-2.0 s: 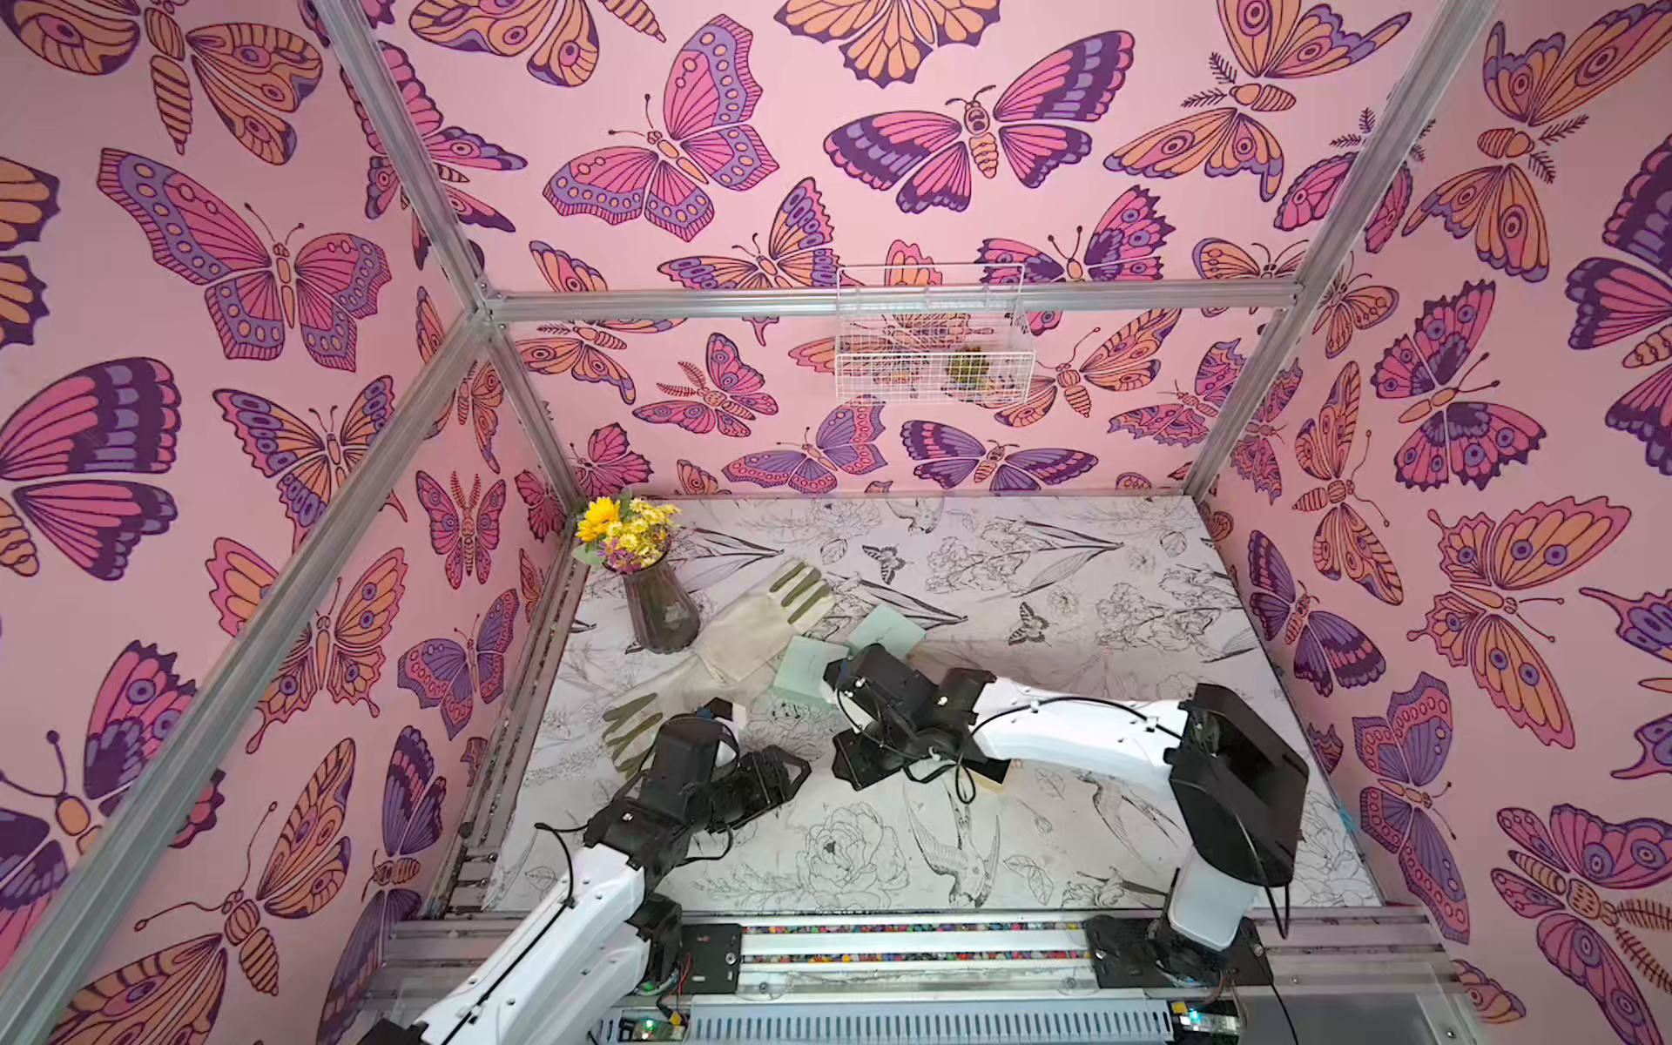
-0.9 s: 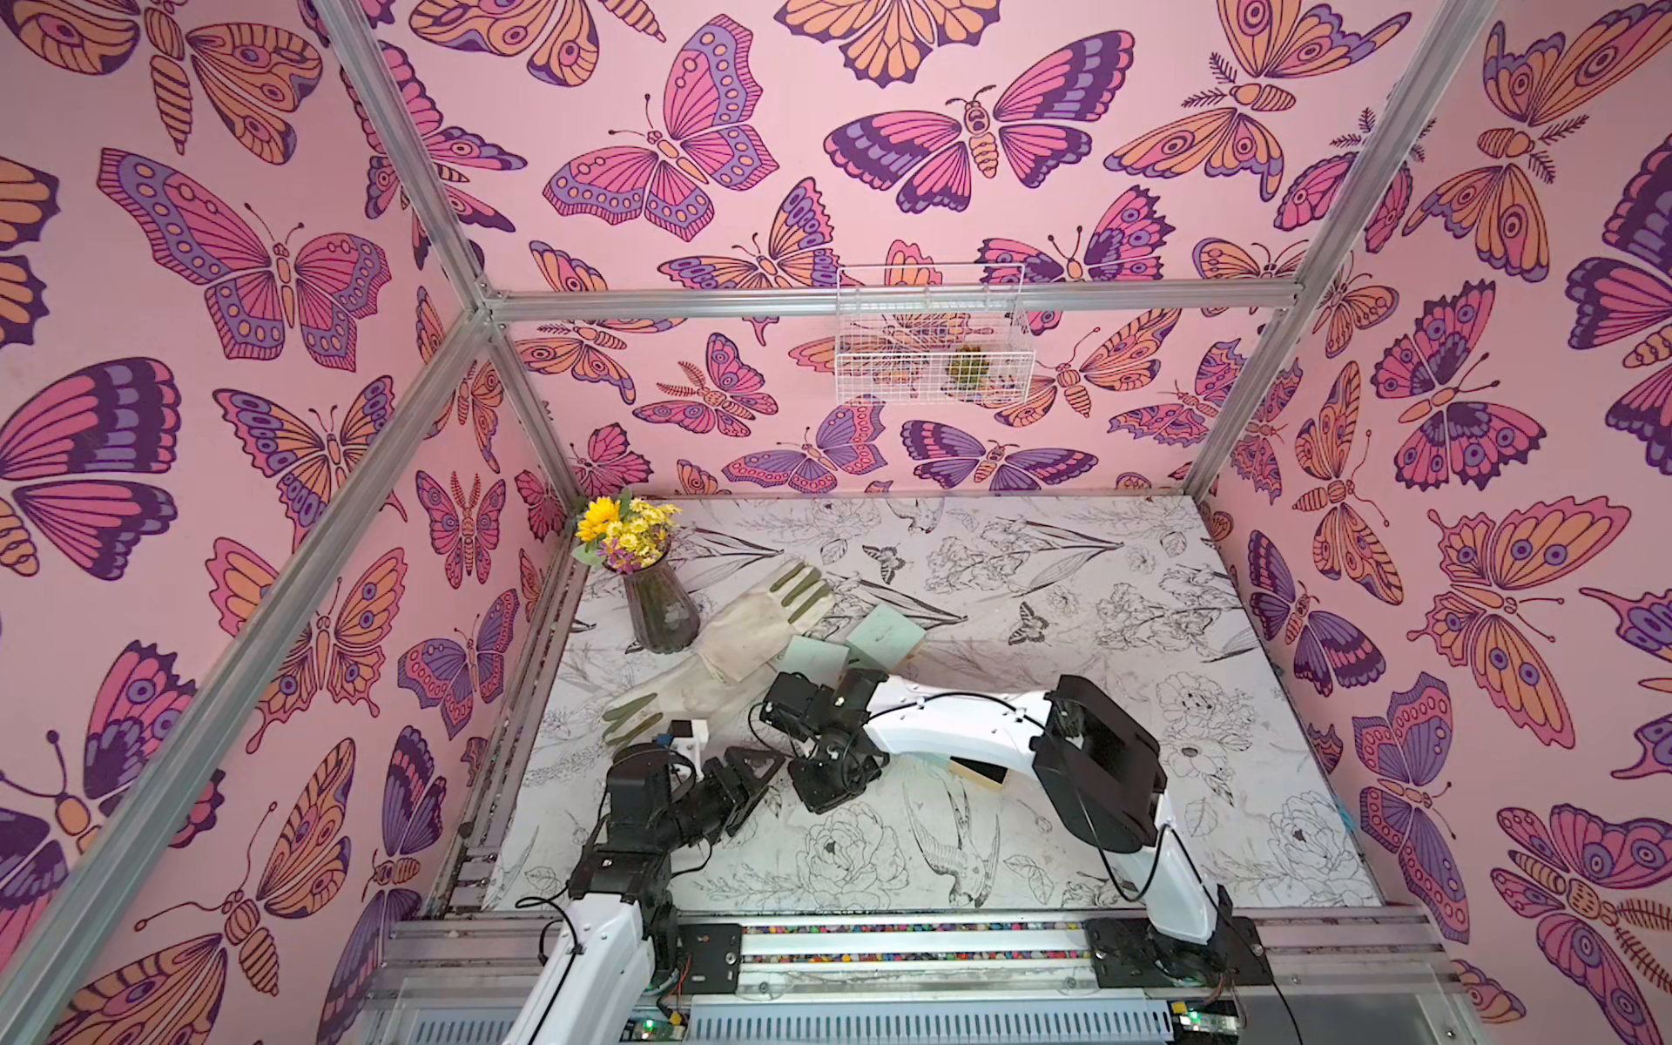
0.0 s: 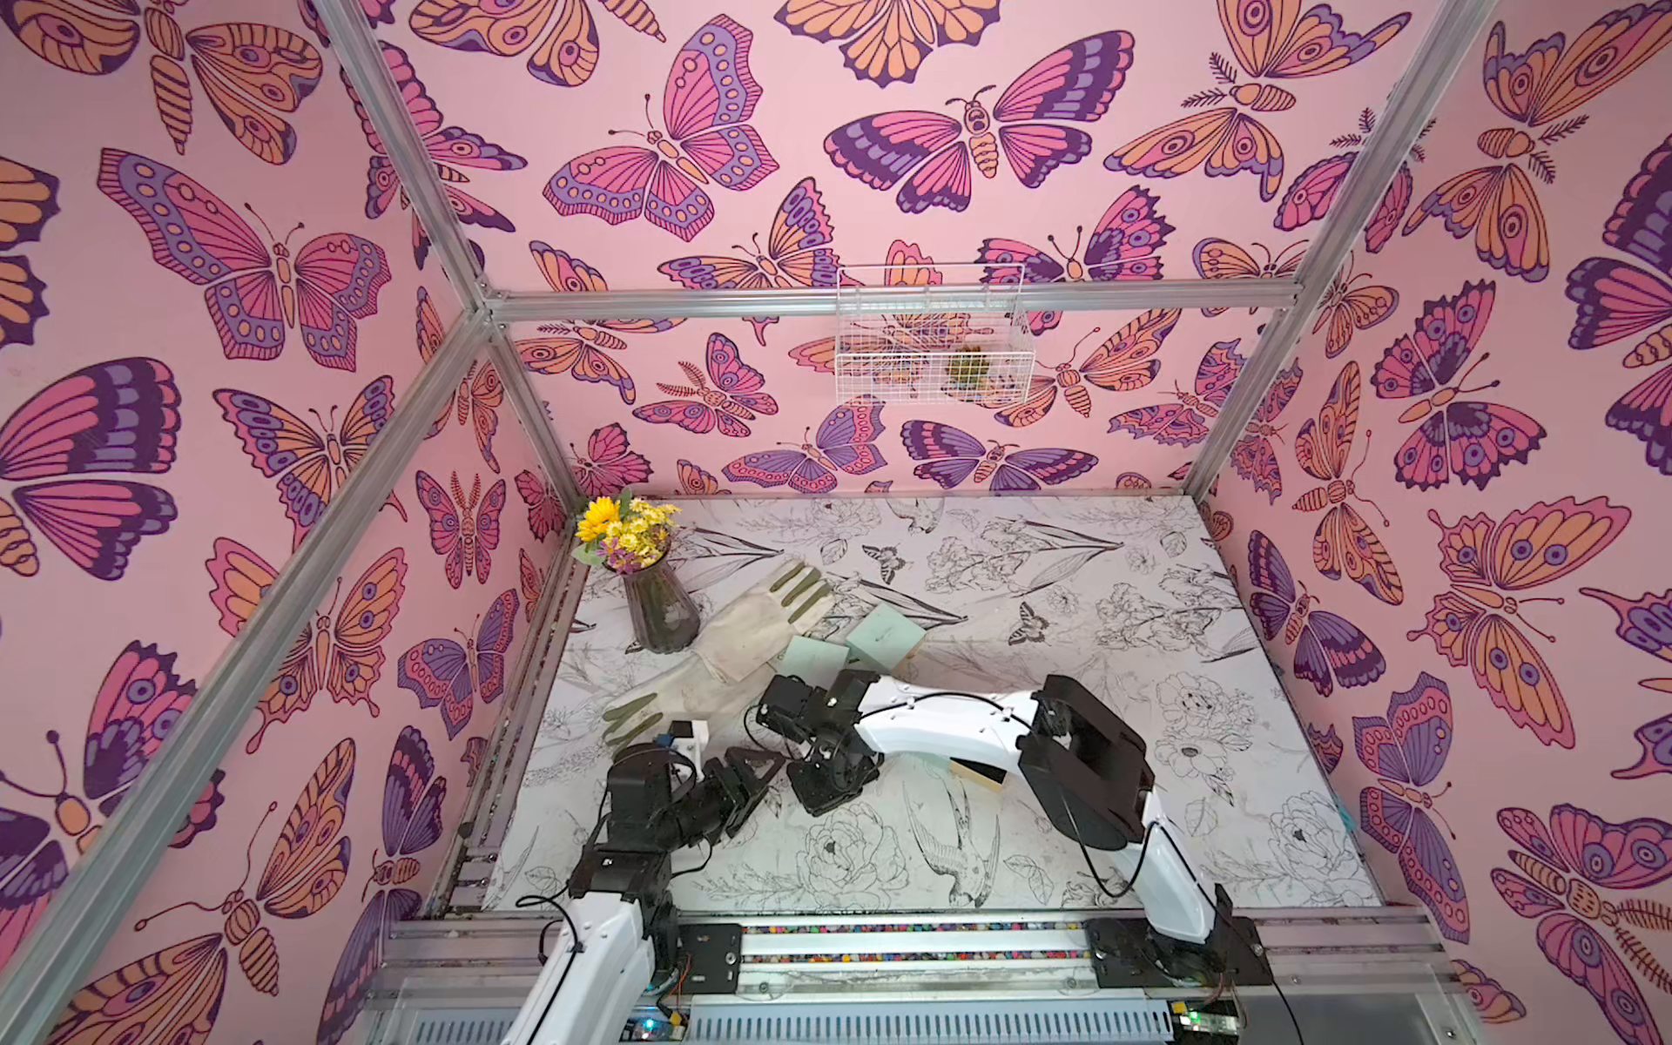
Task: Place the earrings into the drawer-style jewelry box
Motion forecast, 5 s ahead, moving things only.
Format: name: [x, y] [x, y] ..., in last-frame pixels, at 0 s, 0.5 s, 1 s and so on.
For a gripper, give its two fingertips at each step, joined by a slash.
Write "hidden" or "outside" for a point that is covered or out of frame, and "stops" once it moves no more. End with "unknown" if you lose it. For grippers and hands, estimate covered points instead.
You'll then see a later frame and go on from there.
robot's left gripper: [764, 786]/[780, 757] [764, 786]/[780, 758] [758, 766]/[781, 737] [833, 721]/[876, 711] [907, 707]/[950, 707] [927, 712]/[969, 715] stops
robot's right gripper: [819, 808]/[825, 804] [822, 807]/[823, 806] [848, 771]/[848, 771] [941, 737]/[941, 737] [979, 725]/[979, 725] stops

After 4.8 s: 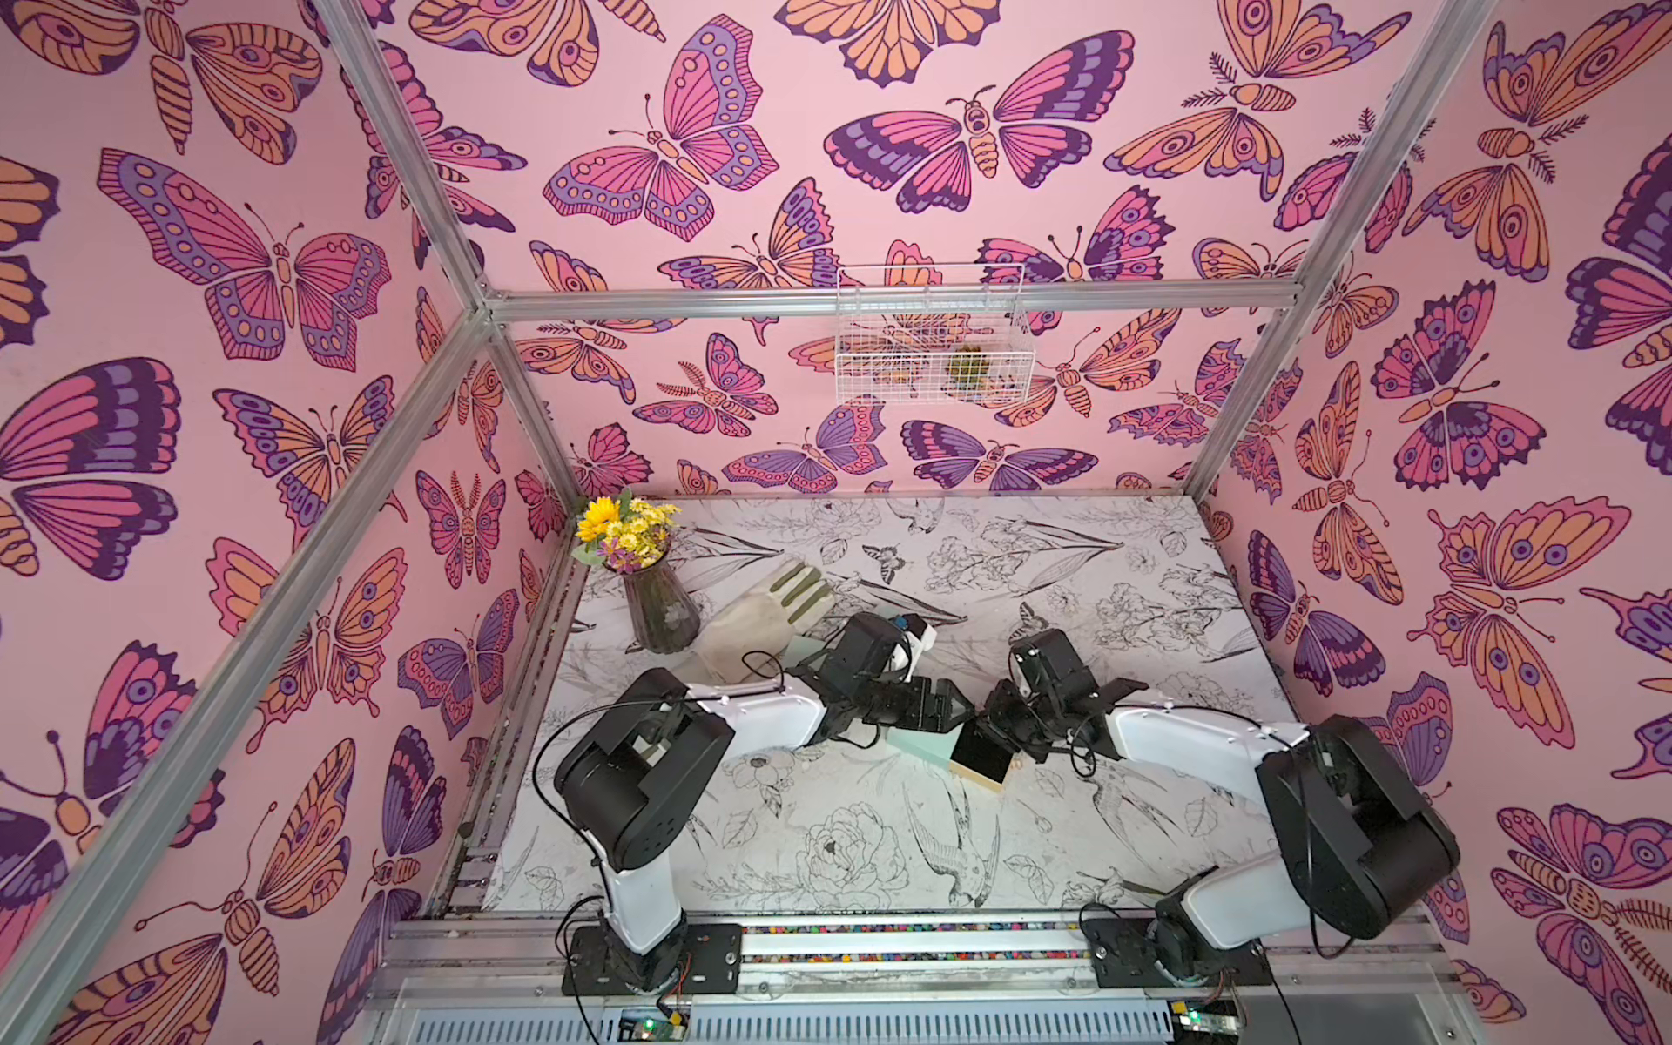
robot's left gripper: [931, 710]/[974, 714] [933, 711]/[976, 715] [933, 711]/[976, 715] [933, 711]/[977, 715] [933, 710]/[977, 715] [935, 710]/[979, 715] [935, 710]/[979, 715] [936, 710]/[980, 715] [933, 710]/[978, 713] [878, 744]/[925, 749] [848, 778]/[892, 772]
robot's right gripper: [978, 727]/[978, 727] [979, 729]/[979, 729] [982, 731]/[982, 731] [987, 728]/[995, 733] [981, 723]/[981, 723] [985, 730]/[985, 730] [989, 733]/[989, 733] [982, 728]/[982, 728] [984, 715]/[986, 716] [961, 772]/[964, 772] [923, 795]/[932, 793]

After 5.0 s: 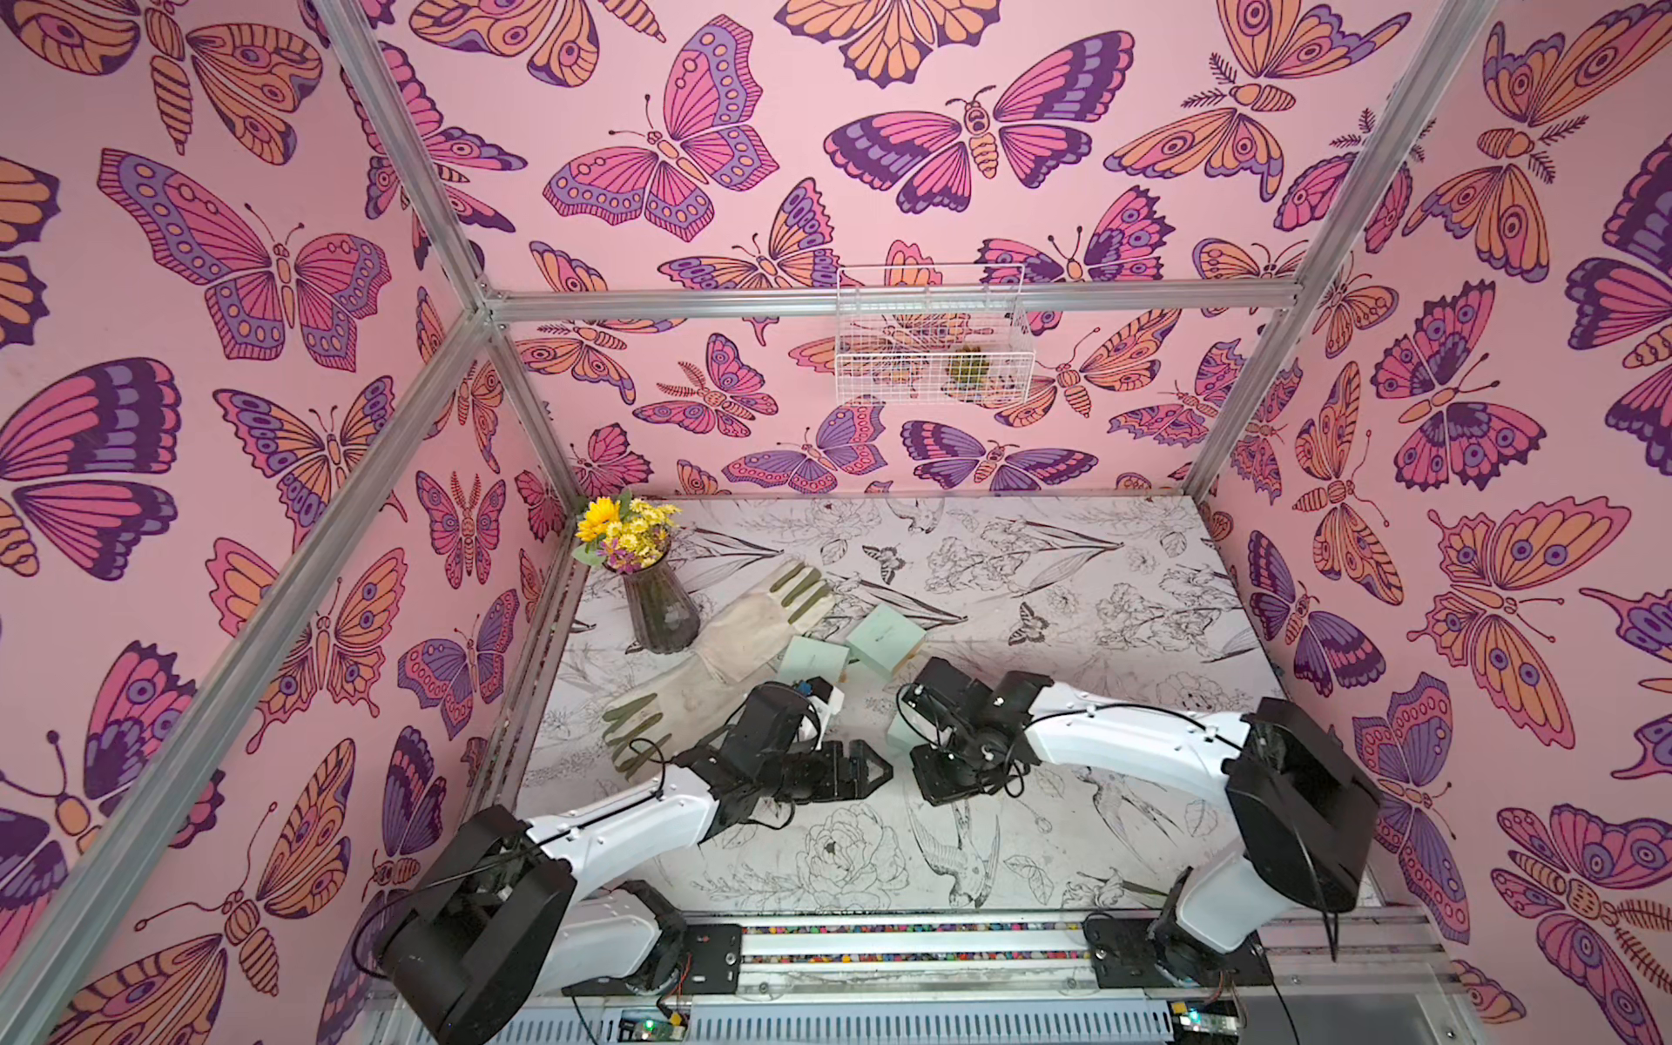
robot's left gripper: [848, 778]/[892, 772] [846, 797]/[883, 787] [854, 794]/[889, 786] [854, 794]/[889, 786] [853, 792]/[888, 784] [862, 756]/[899, 753] [898, 721]/[938, 726] [920, 717]/[960, 724] stops
robot's right gripper: [923, 795]/[932, 793] [915, 799]/[923, 795] [914, 805]/[922, 801] [915, 810]/[920, 807] [915, 806]/[915, 806] [936, 777]/[936, 777] [979, 743]/[979, 743] stops

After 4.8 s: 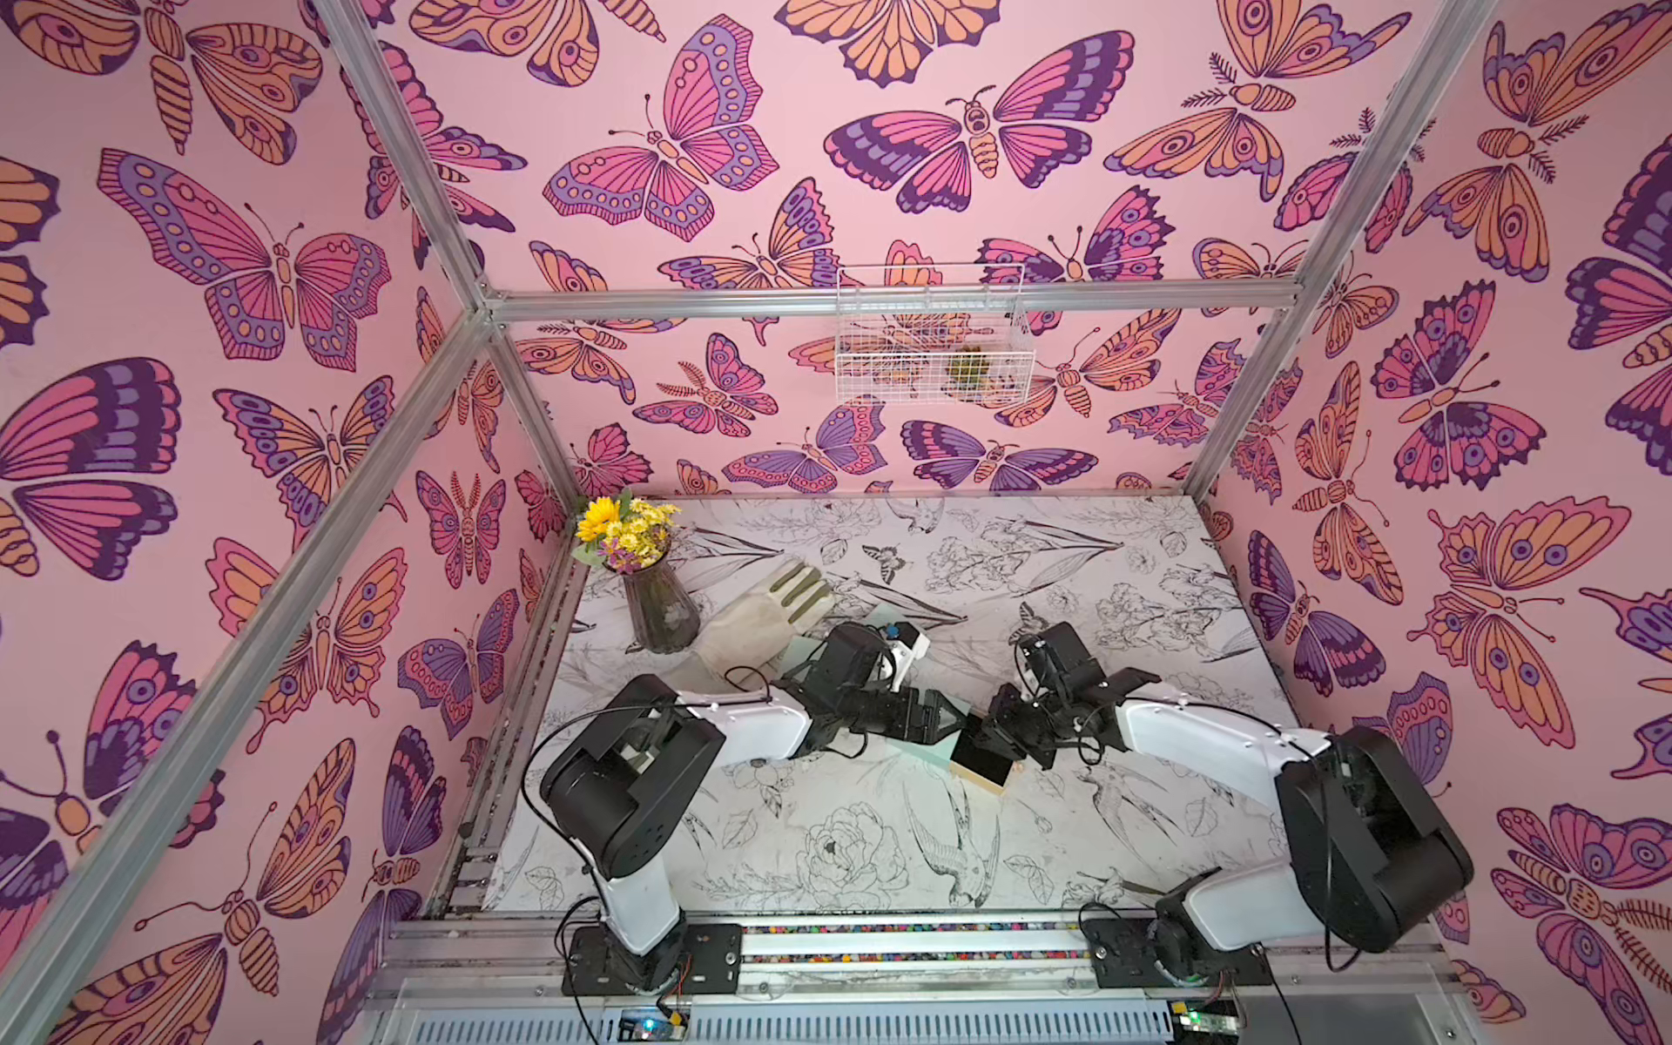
robot's left gripper: [926, 717]/[966, 724] [928, 717]/[966, 723] [878, 691]/[917, 693] [810, 761]/[847, 746] [803, 778]/[841, 759] [803, 783]/[841, 763] [803, 781]/[842, 762] [849, 770]/[893, 770] [839, 766]/[882, 762] stops
robot's right gripper: [976, 741]/[976, 741] [982, 745]/[982, 745] [963, 729]/[963, 729] [923, 787]/[923, 787] [916, 797]/[916, 797] [916, 800]/[918, 795] [912, 795]/[919, 784] [932, 793]/[939, 791] stops

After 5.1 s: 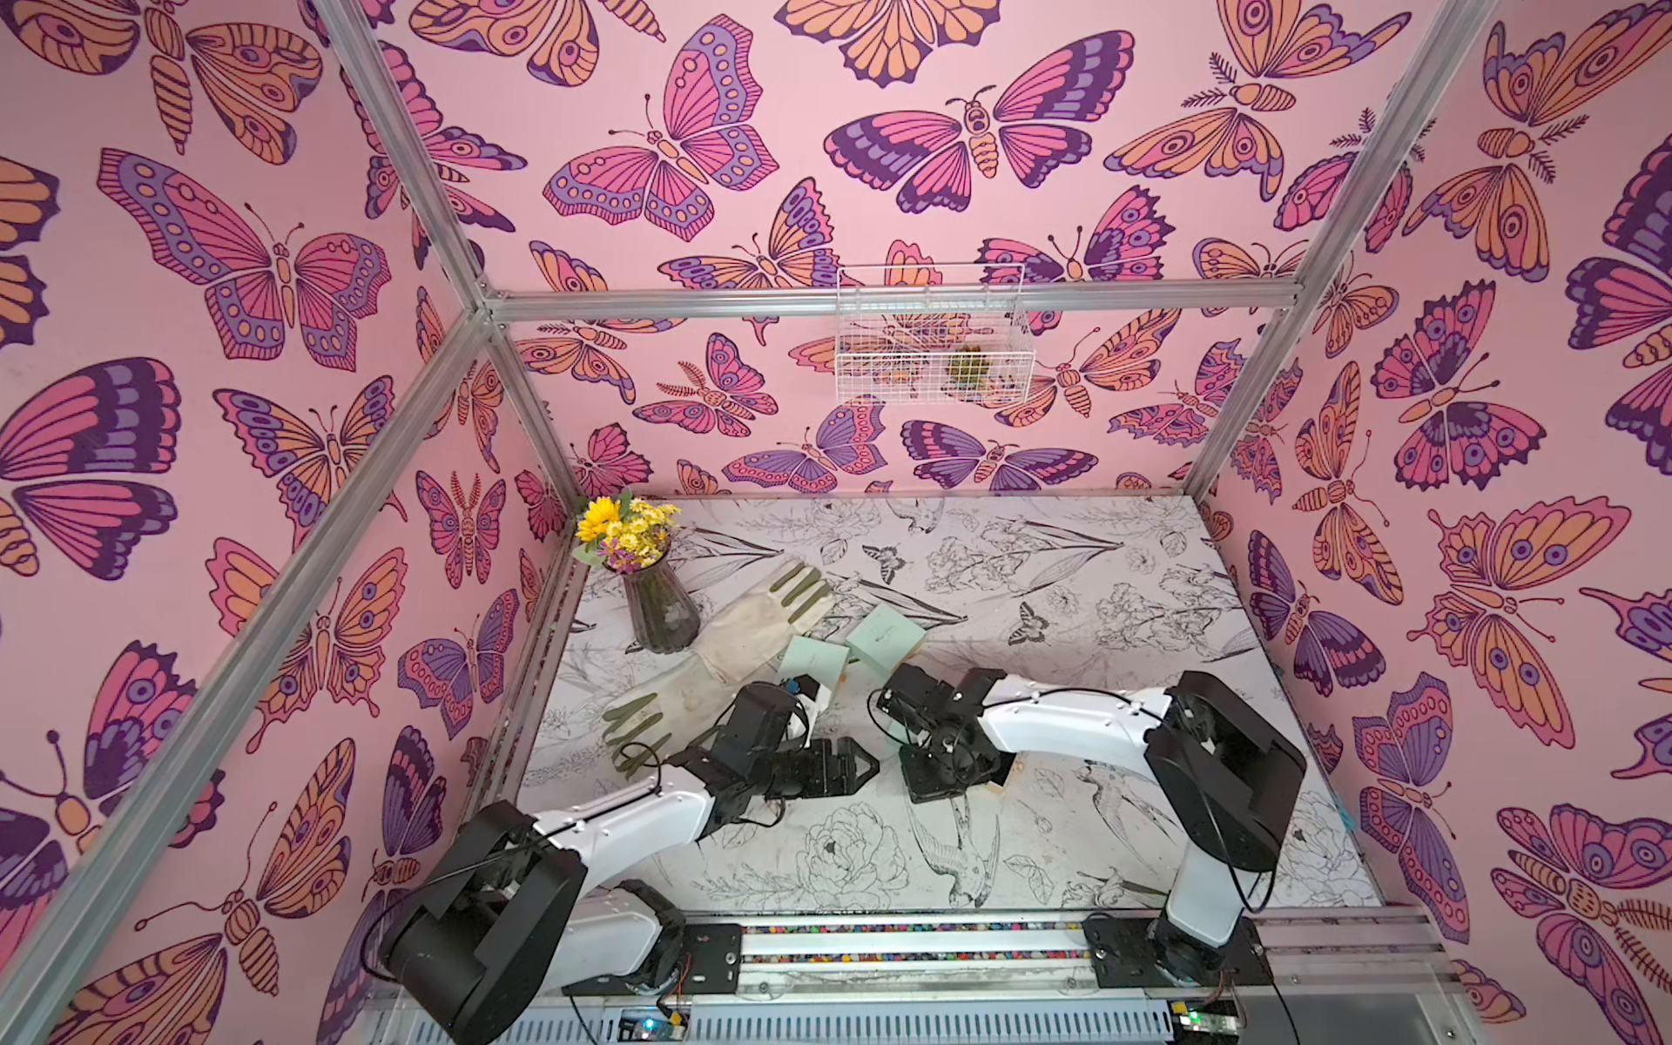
robot's right gripper: [928, 793]/[928, 793] [916, 792]/[916, 792] [914, 787]/[914, 787] [910, 791]/[916, 789] [907, 794]/[914, 792] [909, 795]/[912, 794] [912, 797]/[912, 797] [876, 800]/[876, 800] [853, 793]/[853, 793] stops

